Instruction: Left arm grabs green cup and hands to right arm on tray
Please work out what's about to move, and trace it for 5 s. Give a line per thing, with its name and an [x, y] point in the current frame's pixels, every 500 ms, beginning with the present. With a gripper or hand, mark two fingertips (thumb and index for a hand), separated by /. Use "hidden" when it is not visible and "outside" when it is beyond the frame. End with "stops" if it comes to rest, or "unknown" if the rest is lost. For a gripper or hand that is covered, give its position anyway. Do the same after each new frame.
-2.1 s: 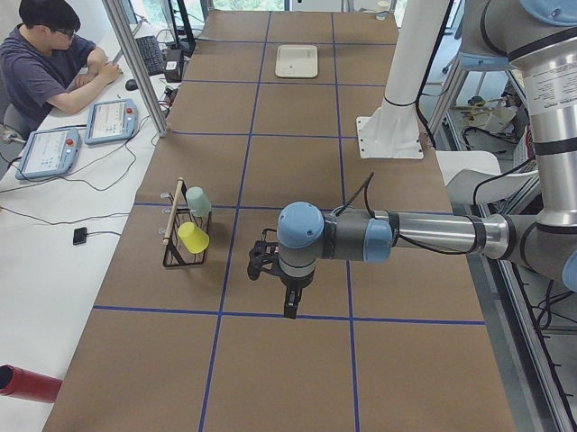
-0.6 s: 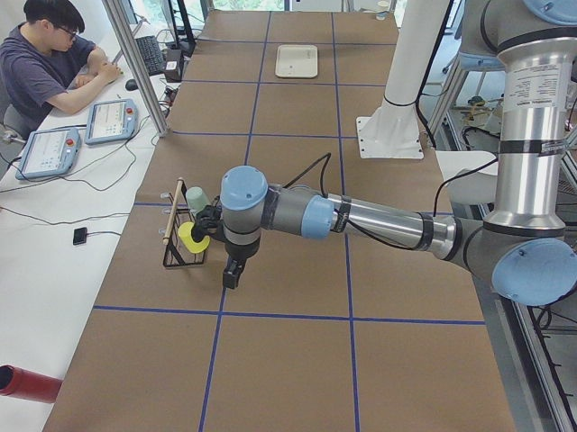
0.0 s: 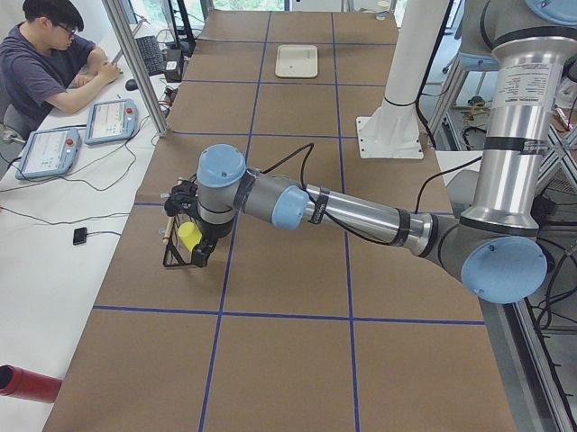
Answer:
pale green cup: hidden hidden [198, 202] [198, 202] [198, 202] [198, 200] [196, 197] [194, 194] [196, 184] [199, 173] [220, 151]
human hand on the left: [114, 64]/[121, 69] [102, 68]/[110, 73] [91, 71]/[100, 76] [93, 73]/[102, 77] stops
human hand on the right: [83, 77]/[77, 83] [87, 73]/[87, 78] [91, 69]/[96, 74] [91, 70]/[96, 75] [90, 71]/[96, 76] [91, 72]/[96, 77] stops
robot's left gripper: [203, 261]/[221, 234] [193, 212]/[208, 189] [197, 204]/[208, 184] [199, 198]/[209, 180] [195, 201]/[205, 183] [193, 205]/[203, 188] [194, 205]/[201, 192] [188, 199]/[196, 186] [189, 185]/[198, 171] [194, 177]/[201, 162] [215, 160]/[218, 144]
robot's right gripper: [298, 1]/outside [298, 1]/outside [299, 1]/outside [298, 2]/outside [298, 2]/outside [299, 2]/outside [299, 2]/outside [299, 2]/outside [298, 2]/outside [296, 5]/outside [285, 14]/[286, 9]

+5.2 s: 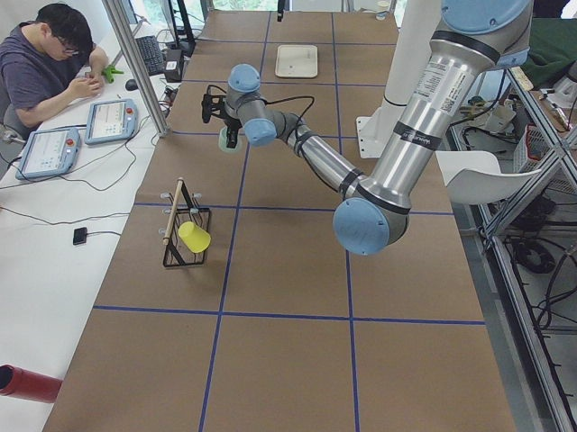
pale green cup: [230, 139] hidden hidden hidden hidden [301, 44] [308, 43] [315, 42] stops
robot's left gripper: [228, 147]/[229, 131] [249, 117]/[248, 100] [268, 99]/[268, 81] [285, 88]/[284, 70] [295, 72]/[293, 53] [297, 61]/[293, 42] [305, 58]/[301, 39] [312, 58]/[308, 40] stops
robot's right gripper: [279, 21]/[281, 18] [272, 35]/[277, 36] [278, 38]/[281, 43] [286, 30]/[288, 41] [300, 24]/[301, 43] [310, 11]/[312, 36] [310, 9]/[312, 35] [306, 12]/[309, 39] [305, 13]/[308, 41] [307, 16]/[310, 43] [308, 19]/[311, 45]

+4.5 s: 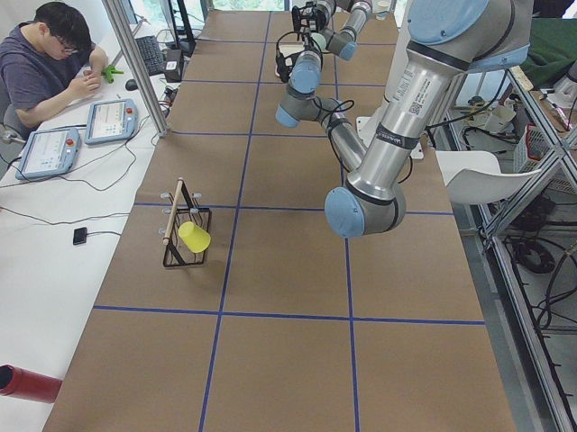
pale green cup: [317, 42] [317, 42] [317, 41] [316, 41] [312, 41] [300, 43] [285, 44] [275, 44] [279, 39] [284, 35] [288, 31]
robot's left gripper: [313, 58]/[309, 40] [313, 57]/[310, 38] [313, 57]/[310, 38] [314, 57]/[310, 36] [312, 59]/[308, 32] [309, 71]/[306, 45] [303, 79]/[300, 53] [285, 101]/[283, 75] [268, 132]/[270, 109] [244, 175]/[253, 153] [230, 227]/[247, 206]
robot's right gripper: [307, 16]/[310, 43] [308, 19]/[311, 45] [308, 22]/[310, 44] [309, 35]/[309, 36] [309, 33]/[309, 35] [297, 37]/[297, 38] [277, 42]/[277, 43] [269, 44]/[269, 44] [266, 45]/[266, 45] [276, 41]/[276, 41] [289, 33]/[289, 33]

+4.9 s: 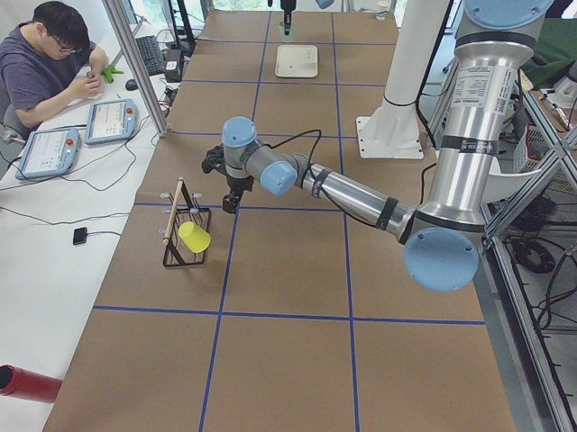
pale green cup: [287, 31] [293, 31] [298, 32] [296, 44] [294, 52] [294, 57] stops
human hand on the left: [91, 77]/[99, 81] [92, 77]/[100, 81] [92, 77]/[100, 81] [91, 81]/[99, 85] [73, 81]/[80, 86] [48, 83]/[52, 89] [41, 114]/[44, 120] [35, 128]/[38, 134] [29, 134]/[33, 139] stops
human hand on the right: [90, 73]/[95, 78] [91, 72]/[95, 78] [91, 72]/[95, 78] [86, 75]/[89, 81] [82, 77]/[88, 84] [77, 79]/[87, 86] [60, 92]/[64, 99] [48, 105]/[50, 112] [41, 117]/[40, 123] stops
robot's left gripper: [233, 212]/[248, 192] [229, 273]/[243, 246] [254, 309]/[263, 277] [261, 314]/[268, 282] [261, 314]/[268, 282] [261, 314]/[268, 282] [270, 321]/[277, 288] [276, 319]/[282, 287] [273, 310]/[280, 278] [274, 301]/[282, 270] [277, 301]/[285, 269]
robot's right gripper: [287, 35]/[287, 34] [295, 32]/[295, 32] [299, 34]/[299, 33] [296, 43]/[296, 43] [294, 56]/[294, 54] [293, 53]/[293, 44] [292, 39]/[290, 29] [294, 21]/[290, 13] [300, 8]/outside [306, 7]/outside [306, 7]/outside

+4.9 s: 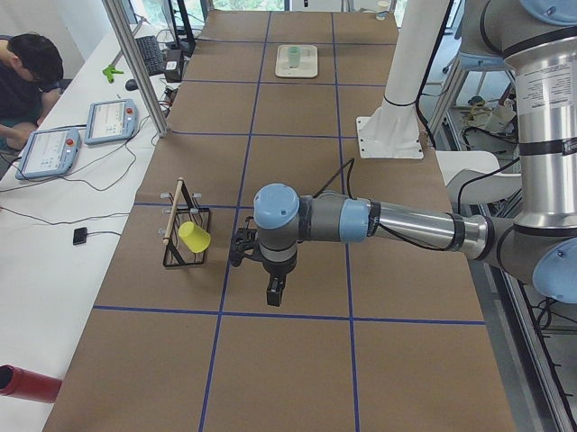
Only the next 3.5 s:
human hand on the left: [28, 135]/[32, 140] [28, 134]/[32, 140] [29, 134]/[32, 139] [29, 133]/[32, 139] [28, 134]/[32, 140] [28, 135]/[32, 140] [33, 130]/[37, 135] [39, 124]/[42, 129]
human hand on the right: [40, 120]/[38, 126] [41, 119]/[39, 125] [42, 118]/[39, 125] [43, 116]/[40, 123] [45, 113]/[42, 121] [46, 111]/[44, 118] [52, 100]/[52, 108] [58, 91]/[59, 97]

